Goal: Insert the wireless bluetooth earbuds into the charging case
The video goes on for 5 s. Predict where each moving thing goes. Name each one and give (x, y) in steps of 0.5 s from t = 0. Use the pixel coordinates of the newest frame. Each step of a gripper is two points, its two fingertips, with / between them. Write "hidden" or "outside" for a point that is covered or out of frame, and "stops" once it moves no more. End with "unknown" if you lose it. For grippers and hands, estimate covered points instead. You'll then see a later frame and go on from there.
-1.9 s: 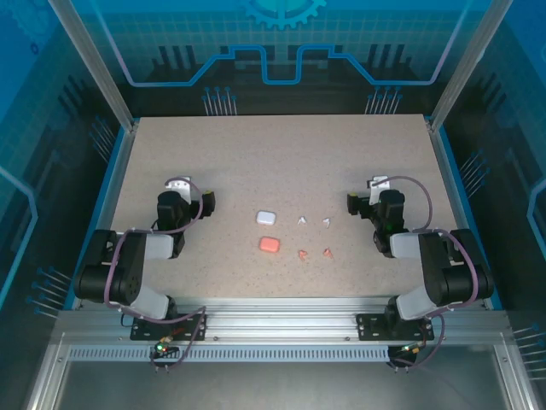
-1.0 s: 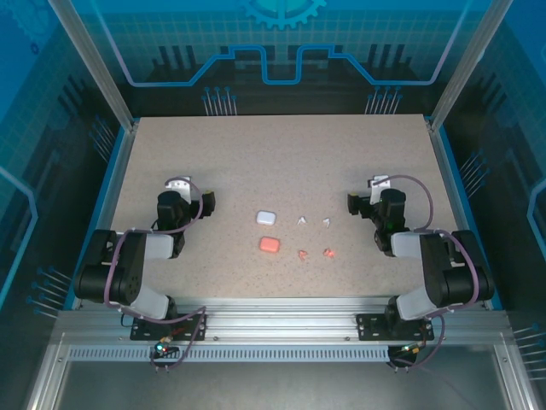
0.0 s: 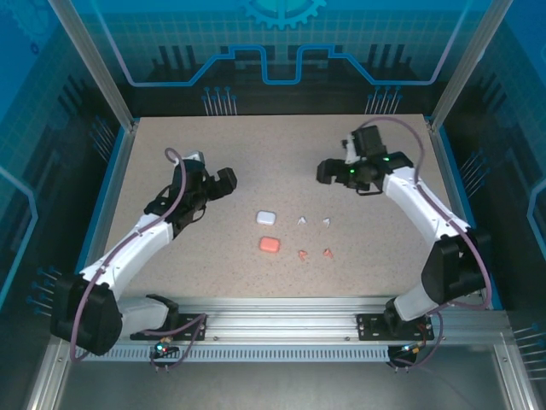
pink charging case: (270, 244) (270, 244) (270, 244) (270, 244) (270, 244) (270, 244) (270, 244) (269, 243) (268, 239) (271, 225) (282, 198)
robot's left gripper: (201, 185)/(228, 175) (204, 202)/(228, 186) (196, 205)/(216, 184) (191, 206)/(211, 185) (190, 206)/(209, 184) (190, 207)/(209, 186) (190, 207)/(209, 186) (190, 207)/(209, 186) (192, 210)/(211, 189) (200, 221)/(216, 201) (232, 212)/(248, 201)
robot's right gripper: (322, 176)/(347, 181) (280, 211)/(307, 212) (262, 228)/(290, 231) (258, 236)/(285, 240) (256, 240)/(282, 244) (258, 242)/(282, 246) (259, 244)/(281, 247) (260, 244)/(279, 247) (260, 242)/(278, 246) (265, 221)/(283, 226) (274, 193)/(291, 202)

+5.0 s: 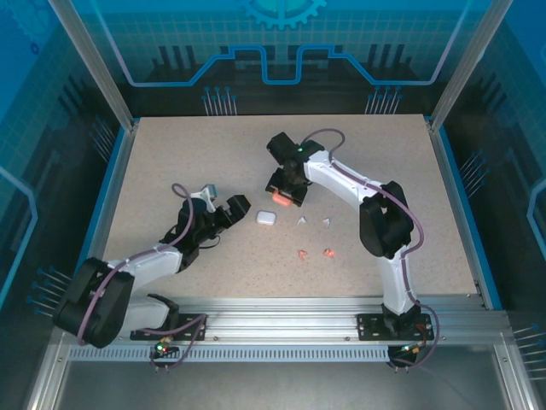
pink charging case: (282, 198) (276, 187) (272, 184) (270, 186) (269, 186) (268, 186) (267, 186) (266, 186) (268, 182) (272, 183) (273, 185)
robot's left gripper: (232, 212)/(248, 201) (238, 210)/(255, 199) (249, 201)/(266, 193) (255, 196)/(269, 189) (259, 193)/(269, 188) (261, 193)/(267, 190) (262, 191)/(268, 188) (264, 190)/(267, 189) (269, 189)/(271, 188) (267, 184)/(269, 183) (269, 190)/(271, 189)
robot's right gripper: (274, 194)/(291, 202) (269, 183)/(285, 192) (263, 180)/(279, 191) (260, 181)/(275, 192) (259, 182)/(275, 193) (258, 181)/(273, 192) (257, 182)/(272, 193) (256, 180)/(273, 194) (283, 157)/(304, 174) (296, 182)/(316, 188) (278, 186)/(295, 187)

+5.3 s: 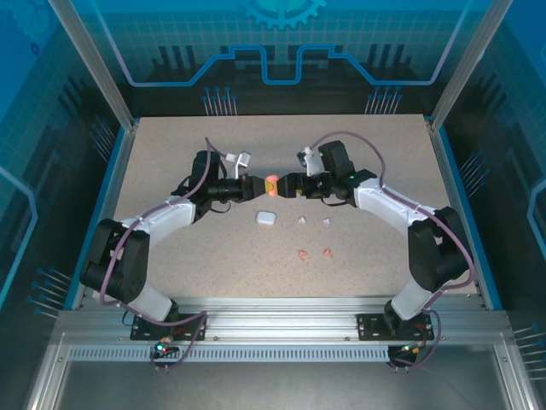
pink charging case: (272, 185) (274, 185) (275, 217) (275, 249) (276, 262) (276, 263) (276, 263) (276, 263) (275, 261) (274, 253) (273, 245)
robot's left gripper: (269, 189)/(271, 188) (269, 188)/(270, 188) (269, 188)/(270, 187) (272, 187)/(272, 187) (246, 196)/(257, 190) (225, 197)/(245, 184) (218, 196)/(237, 182) (216, 195)/(235, 180) (216, 195)/(235, 180) (216, 195)/(235, 180) (224, 193)/(243, 181)
robot's right gripper: (277, 189)/(293, 190) (283, 187)/(299, 189) (291, 190)/(307, 194) (286, 188)/(296, 192) (278, 216)/(292, 218) (288, 259)/(303, 257) (284, 261)/(295, 258) (282, 264)/(293, 261) (284, 267)/(293, 264) (285, 266)/(286, 266) (285, 246)/(285, 246)

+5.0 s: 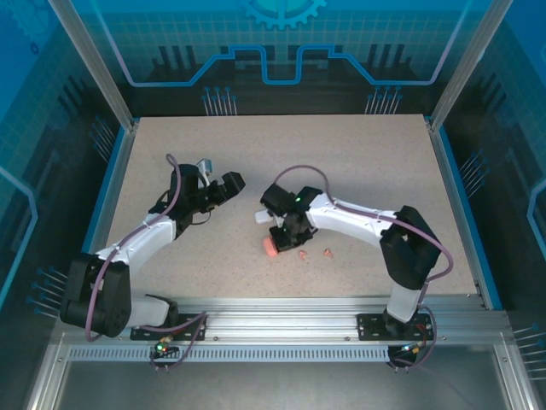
pink charging case: (273, 245) (277, 224) (282, 203) (280, 198) (280, 197) (280, 196) (281, 196) (276, 199) (274, 186) (272, 173) (268, 167)
robot's left gripper: (224, 194)/(242, 181) (252, 181)/(265, 175) (270, 197)/(282, 192) (274, 200)/(281, 196) (275, 202)/(280, 199) (276, 203)/(280, 200) (278, 203)/(280, 201) (274, 205)/(276, 205) (277, 198)/(280, 202) (272, 175)/(277, 179) (265, 169)/(271, 172)
robot's right gripper: (285, 247)/(285, 247) (300, 205)/(300, 205) (292, 201)/(292, 201) (287, 199)/(287, 199) (286, 199)/(286, 199) (286, 197)/(286, 197) (287, 198)/(287, 198) (298, 182)/(311, 179) (314, 192)/(331, 192) (312, 215)/(331, 216) (306, 223)/(325, 224)

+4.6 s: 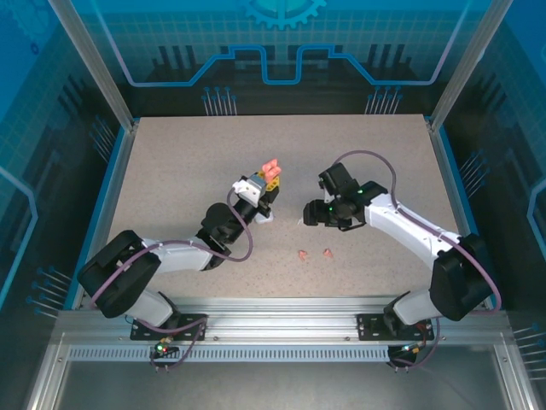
pink charging case: (271, 170) (267, 166) (263, 163) (261, 160) (260, 159) (261, 159) stops
robot's left gripper: (271, 173)/(276, 177) (262, 167)/(268, 170) (262, 164)/(267, 167) (261, 163)/(267, 166) (261, 163)/(267, 166) (261, 162)/(266, 165) (262, 163)/(267, 166) stops
robot's right gripper: (309, 219)/(328, 220) (304, 218)/(323, 219) (299, 231)/(317, 231) (299, 251)/(315, 250) (300, 253)/(314, 252) (299, 254)/(311, 254) (299, 254)/(310, 254) (300, 255)/(308, 255) (301, 252)/(307, 252) (304, 237)/(311, 237) (317, 200)/(325, 200)

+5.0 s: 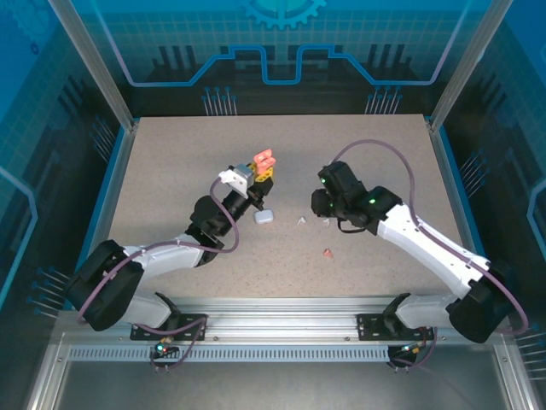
pink charging case: (264, 161) (274, 154) (281, 144) (283, 134) (283, 133) (284, 133) (284, 134) (284, 135) (281, 138) (276, 142) (272, 147)
pink earbud: hidden hidden hidden (283, 134) (280, 139) (280, 139) (280, 140) (280, 143) (277, 145) (273, 149) (269, 152)
robot's left gripper: (265, 164)/(270, 168) (273, 162)/(278, 166) (283, 140)/(289, 145) (286, 136)/(292, 141) (285, 136)/(291, 140) (285, 136)/(291, 141) (286, 136)/(291, 141) (286, 138)/(292, 142) (286, 138)/(292, 143) (285, 142)/(290, 146) (275, 153)/(281, 157)
robot's right gripper: (317, 200)/(325, 201) (305, 155)/(312, 154) (298, 130)/(305, 128) (284, 124)/(290, 122) (283, 132)/(289, 131) (283, 132)/(289, 131) (282, 134)/(288, 133) (283, 137)/(290, 136) (281, 138)/(292, 135) (288, 128)/(308, 125) (326, 185)/(348, 191)

